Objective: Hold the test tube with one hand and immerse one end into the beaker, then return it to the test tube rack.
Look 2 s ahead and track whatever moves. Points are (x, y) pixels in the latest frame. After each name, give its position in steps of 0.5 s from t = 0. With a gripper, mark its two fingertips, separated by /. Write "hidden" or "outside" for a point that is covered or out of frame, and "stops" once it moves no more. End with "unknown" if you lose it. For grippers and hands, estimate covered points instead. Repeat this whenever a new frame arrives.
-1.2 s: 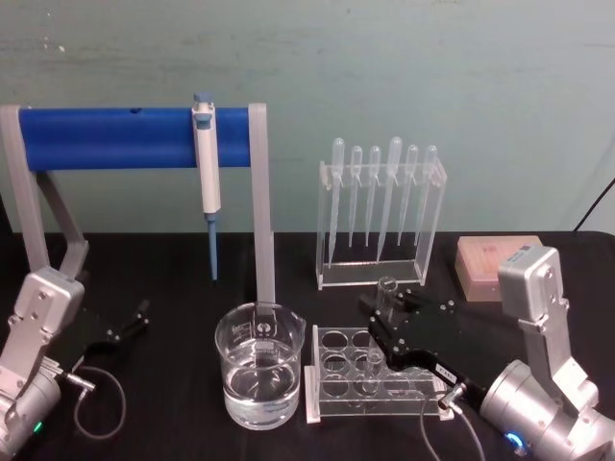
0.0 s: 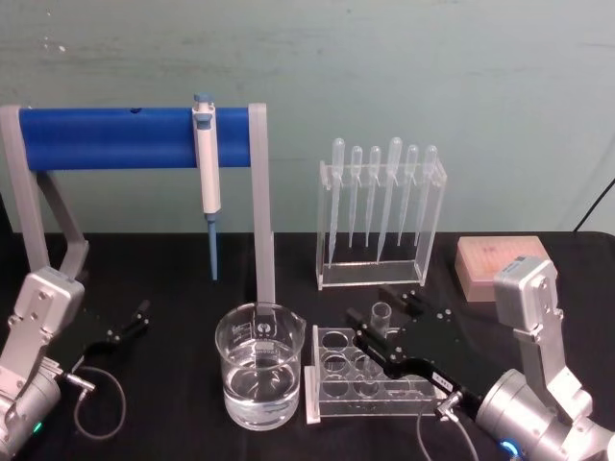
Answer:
robot's right gripper: (351, 316)/(382, 293) (377, 318)/(432, 278) (472, 302)/(531, 279) (486, 337)/(547, 312) (479, 339)/(539, 311)

